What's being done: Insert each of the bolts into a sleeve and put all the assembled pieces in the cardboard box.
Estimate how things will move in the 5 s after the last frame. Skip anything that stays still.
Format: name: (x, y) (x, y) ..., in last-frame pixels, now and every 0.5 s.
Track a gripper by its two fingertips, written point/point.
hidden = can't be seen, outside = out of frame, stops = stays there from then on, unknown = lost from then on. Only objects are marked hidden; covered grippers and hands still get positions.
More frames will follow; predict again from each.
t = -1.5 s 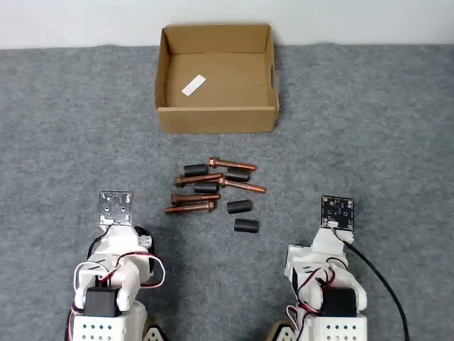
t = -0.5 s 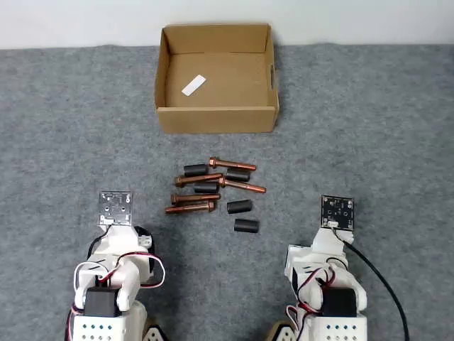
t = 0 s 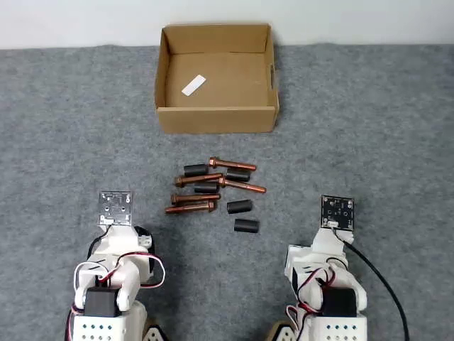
black sleeve: (239, 207) (239, 207) (239, 207) (239, 207) (239, 207) (239, 207) hidden hidden hidden hidden (234, 197)
right gripper: (313, 270)/(321, 271) (313, 270)/(321, 271) (313, 270)/(321, 271) (313, 270)/(321, 271) (315, 241)/(326, 241) (291, 239)/(304, 230) (258, 242)/(267, 221) (244, 236)/(248, 213) (247, 232)/(247, 214) (246, 229)/(246, 214) (244, 226)/(246, 211)

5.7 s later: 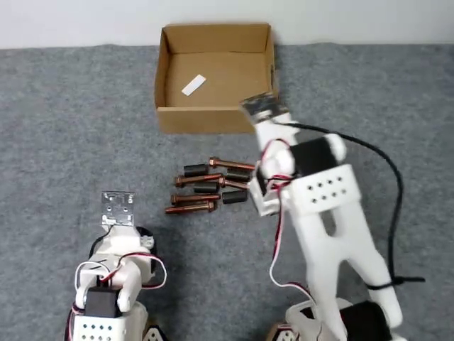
left gripper: (128, 250)/(137, 251) (126, 250)/(135, 252) (126, 228)/(136, 233) (148, 209)/(159, 224) (180, 202)/(186, 227) (189, 201)/(195, 224) (197, 199)/(204, 221) (203, 200)/(208, 216) (203, 193)/(206, 205) (197, 182)/(202, 192) (184, 188)/(194, 195)
right gripper: (278, 195)/(293, 189) (318, 186)/(333, 185) (338, 186)/(354, 186) (346, 193)/(362, 193) (362, 201)/(378, 204) (362, 201)/(378, 204) (362, 202)/(379, 204) (362, 202)/(379, 205) (363, 203)/(379, 206) (359, 207)/(375, 209) (334, 211)/(351, 213)

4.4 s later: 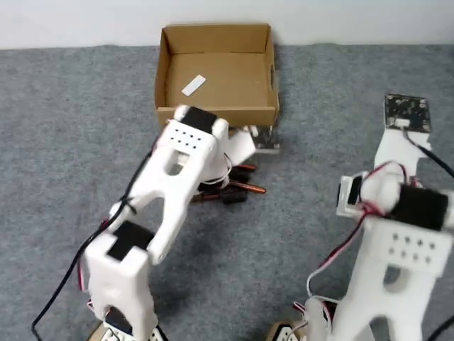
black sleeve: hidden hidden (314, 210) (256, 214) (223, 219) (215, 211) (208, 216) (208, 215) (206, 216) (206, 217) (212, 218)
copper bolt: hidden hidden (180, 201) (172, 208) (174, 183) (178, 183) (186, 187) (195, 195) (203, 210) (206, 211) (212, 215)
left gripper: (200, 180)/(204, 191) (187, 187)/(196, 194) (173, 195)/(186, 200) (161, 198)/(175, 201) (156, 173)/(174, 172) (158, 173)/(176, 172) (168, 175)/(185, 175) (180, 184)/(196, 185) (191, 199)/(214, 205) (190, 199)/(219, 208) (174, 187)/(204, 200)
right gripper: (364, 206)/(380, 208) (339, 210)/(356, 212) (305, 214)/(323, 215) (247, 219)/(265, 216) (215, 224)/(233, 217) (206, 216)/(225, 206) (199, 219)/(216, 209) (199, 219)/(216, 207) (199, 220)/(216, 209) (199, 220)/(216, 208) (203, 221)/(219, 207)

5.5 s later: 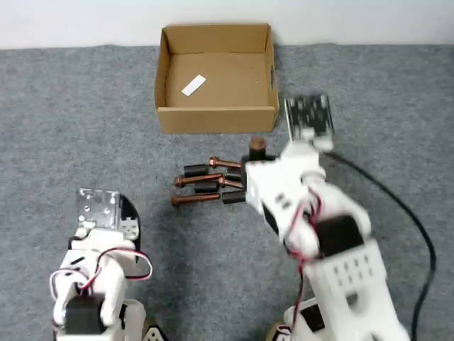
black sleeve: (258, 156) (242, 117) (227, 78) (226, 89) hidden hidden hidden (231, 99) stops
copper bolt: (258, 157) (243, 118) (228, 79) (227, 90) hidden (231, 98) hidden (231, 98) stops
left gripper: (116, 200)/(126, 200) (115, 212)/(126, 211) (115, 224)/(125, 223) stops
right gripper: (247, 160)/(267, 158) (233, 121)/(251, 119) (219, 82)/(235, 79) (219, 94)/(235, 90) (222, 100)/(242, 95) (228, 117)/(248, 108) (229, 163)/(241, 146) (232, 198)/(237, 179) (231, 204)/(233, 185) (230, 202)/(231, 185) (229, 201)/(229, 185)

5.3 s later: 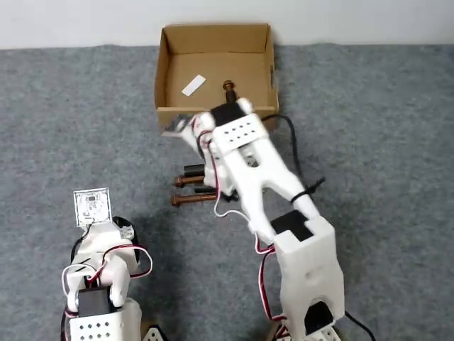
black sleeve: (228, 195) hidden hidden (362, 222) stops
copper bolt: (195, 198) (195, 198) (195, 198) (195, 198) (195, 198) (195, 198) (195, 198) (194, 195) (194, 196) (195, 202) (196, 210)
left gripper: (115, 224)/(125, 223) (126, 219)/(138, 219) (137, 214)/(150, 215) (157, 196)/(177, 195) (170, 188)/(194, 184) (173, 194)/(196, 189) (177, 204)/(197, 197) (173, 201)/(192, 192) (172, 200)/(188, 190) (174, 201)/(188, 191) (176, 206)/(190, 198)
right gripper: (228, 200)/(228, 185) (280, 209)/(286, 203) (331, 219)/(345, 222) (352, 223)/(369, 230) stops

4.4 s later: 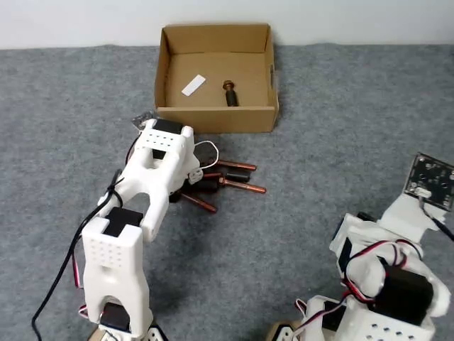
black sleeve: (363, 221) (363, 221) (363, 221) (363, 221) (363, 221) (363, 221) (363, 222) (363, 224) (363, 226) (308, 208) (244, 212)
copper bolt: (194, 200) (197, 210) (193, 209) (197, 223) (198, 227) (196, 228) (204, 221) (212, 206) (205, 210) (195, 218) (185, 205)
left gripper: (174, 200)/(187, 190) (177, 207)/(192, 198) (172, 202)/(186, 196) (175, 218)/(196, 213) (182, 227)/(201, 224) (187, 228)/(199, 224) (196, 215)/(208, 213) (205, 195)/(217, 194) (198, 207)/(212, 209) (183, 211)/(199, 213) (170, 200)/(190, 199)
right gripper: (352, 223)/(370, 229) (352, 223)/(370, 229) (352, 223)/(370, 229) (352, 223)/(370, 229) (352, 223)/(370, 229) (352, 223)/(370, 229) (352, 224)/(370, 230) (352, 226)/(371, 231) (352, 227)/(372, 232) (297, 211)/(317, 212) (234, 218)/(253, 210)

